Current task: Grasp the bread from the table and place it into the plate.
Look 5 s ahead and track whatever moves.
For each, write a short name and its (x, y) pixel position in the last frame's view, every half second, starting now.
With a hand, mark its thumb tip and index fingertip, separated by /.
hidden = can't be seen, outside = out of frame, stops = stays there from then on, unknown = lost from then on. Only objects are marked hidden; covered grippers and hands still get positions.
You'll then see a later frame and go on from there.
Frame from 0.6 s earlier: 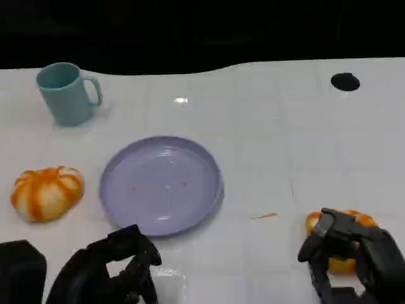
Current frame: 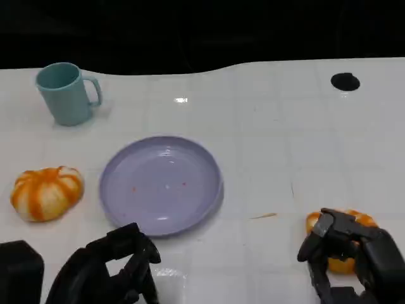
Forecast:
orange striped bread: (343, 241) (343, 241) (343, 241) (343, 241) (343, 241) (343, 241) (343, 241) (340, 234) (330, 222) (319, 209) (299, 196)
left robot hand: (143, 248)/(158, 262) (143, 248)/(158, 262) (143, 248)/(158, 262) (143, 248)/(158, 262) (144, 248)/(159, 262) (145, 248)/(160, 262) (146, 250)/(162, 263) (147, 249)/(163, 262) (149, 249)/(164, 262) (151, 250)/(165, 263) (152, 252)/(166, 264)
right robot hand: (312, 257)/(299, 260) (313, 256)/(297, 243) (315, 256)/(295, 226) (319, 258)/(295, 212) (337, 271)/(303, 210) (351, 280)/(311, 211) (350, 278)/(314, 221) (345, 264)/(313, 215) (333, 251)/(307, 208) (318, 240)/(299, 201) (297, 227)/(283, 193)

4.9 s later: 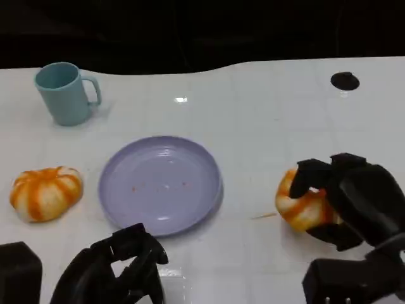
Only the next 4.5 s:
orange striped bread: (309, 199) (259, 183) (209, 166) (188, 169) (157, 195) (151, 201) stops
left robot hand: (152, 251)/(166, 263) (154, 255)/(168, 267) (156, 259)/(170, 271) (158, 262)/(173, 275) (157, 264)/(173, 276) (157, 263)/(172, 275) (158, 262)/(173, 274) (158, 260)/(173, 273) (154, 259)/(169, 271) (150, 258)/(165, 269)
right robot hand: (307, 231)/(293, 196) (256, 213)/(244, 178) (205, 195)/(195, 159) (183, 196)/(168, 156) (170, 189)/(153, 140) (200, 199)/(183, 162) (241, 214)/(225, 196) (283, 229)/(266, 229) (296, 242)/(280, 242) (309, 256)/(293, 255)

